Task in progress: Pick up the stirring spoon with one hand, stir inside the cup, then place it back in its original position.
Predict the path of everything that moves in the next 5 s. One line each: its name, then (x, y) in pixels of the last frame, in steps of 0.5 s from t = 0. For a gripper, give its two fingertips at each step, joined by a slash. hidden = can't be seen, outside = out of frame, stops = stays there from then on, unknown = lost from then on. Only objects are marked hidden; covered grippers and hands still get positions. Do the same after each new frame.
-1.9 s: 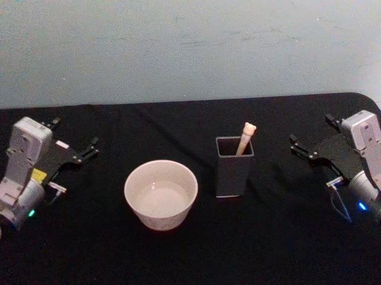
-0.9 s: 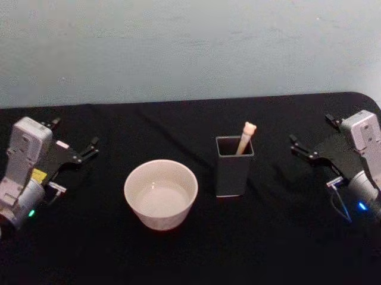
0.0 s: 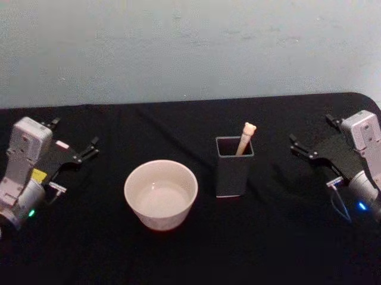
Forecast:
metal spoon with cream handle: (239, 156) (239, 156) (239, 156) (239, 156) (239, 156) (239, 156) (239, 156) (239, 154) (239, 152) (239, 149) (226, 142)
robot's right gripper: (294, 138)/(329, 119) (291, 136)/(325, 117) (276, 137)/(306, 121) (243, 141)/(267, 126) (233, 137)/(257, 121) (228, 141)/(252, 125) (229, 141)/(251, 126) (233, 137)/(247, 128) (239, 135)/(244, 132) (240, 130)/(244, 127) (239, 109)/(244, 104)

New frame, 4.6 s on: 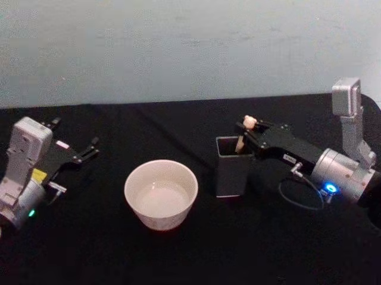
metal spoon with cream handle: (239, 149) (223, 141) (207, 132) (191, 124) (169, 150) (157, 165) (161, 168) (168, 169) (164, 172) (154, 176) (160, 164)
robot's right gripper: (240, 126)/(244, 122) (240, 103)/(246, 98) (242, 72)/(248, 66) (191, 102)/(196, 96) (164, 133)/(168, 127) (150, 148)/(154, 141) (149, 154)/(153, 147) (161, 151)/(165, 145) (162, 167)/(165, 160) (147, 163)/(150, 156) (154, 148)/(157, 141)

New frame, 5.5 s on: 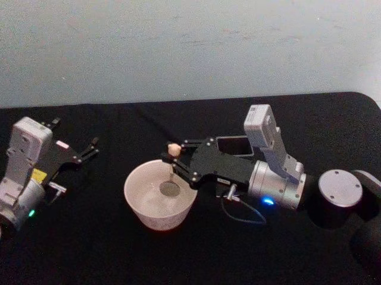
metal spoon with cream handle: (171, 170) (157, 182) (155, 166) (170, 164) (164, 180) (155, 173) (167, 164) (176, 172) (167, 188) (152, 186) (157, 177)
robot's right gripper: (165, 154)/(169, 147) (150, 166)/(154, 159) (149, 149)/(153, 142) (164, 147)/(168, 140) (158, 165)/(161, 157) (148, 158)/(152, 151) (161, 147)/(165, 140) (170, 155)/(174, 148) (161, 171)/(165, 164) (144, 170)/(148, 162) (146, 152)/(150, 145)

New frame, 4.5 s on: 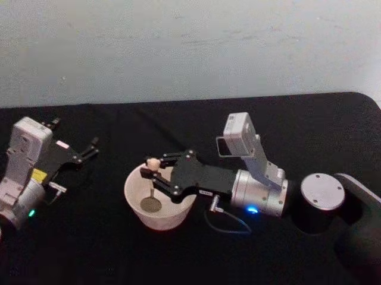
metal spoon with cream handle: (152, 186) (157, 177) (162, 168) (169, 156) (184, 130) (210, 108) (237, 108) (239, 123) (237, 137) (231, 148) (231, 153)
robot's right gripper: (144, 170)/(148, 162) (146, 152)/(150, 145) (158, 144)/(162, 138) (161, 141)/(166, 134) (181, 106)/(185, 100) (211, 83)/(216, 77) (240, 84)/(246, 78) (241, 101)/(245, 96) (233, 118)/(238, 113) (227, 129)/(231, 125) (227, 134)/(231, 130)

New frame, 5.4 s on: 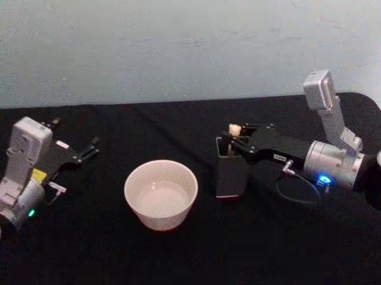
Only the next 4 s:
robot's right gripper: (226, 135)/(231, 129) (220, 139)/(234, 123) (218, 143)/(238, 120) (241, 99)/(268, 79) (263, 115)/(293, 103) (260, 128)/(290, 117) stops

